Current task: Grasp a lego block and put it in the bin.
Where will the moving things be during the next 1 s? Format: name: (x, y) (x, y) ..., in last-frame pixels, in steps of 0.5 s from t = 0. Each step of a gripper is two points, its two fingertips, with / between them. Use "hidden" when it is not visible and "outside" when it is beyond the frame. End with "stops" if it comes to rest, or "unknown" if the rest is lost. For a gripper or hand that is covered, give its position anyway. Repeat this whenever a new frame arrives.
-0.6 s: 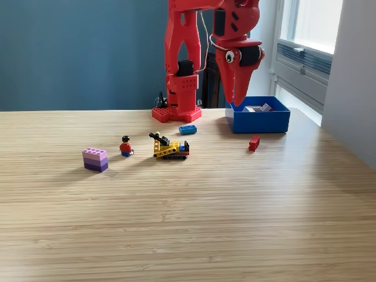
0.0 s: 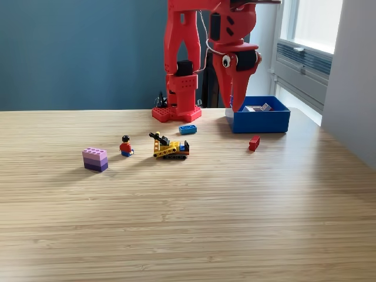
gripper: (229, 110)/(233, 112) (205, 128)/(208, 134) (176, 136)/(177, 147)

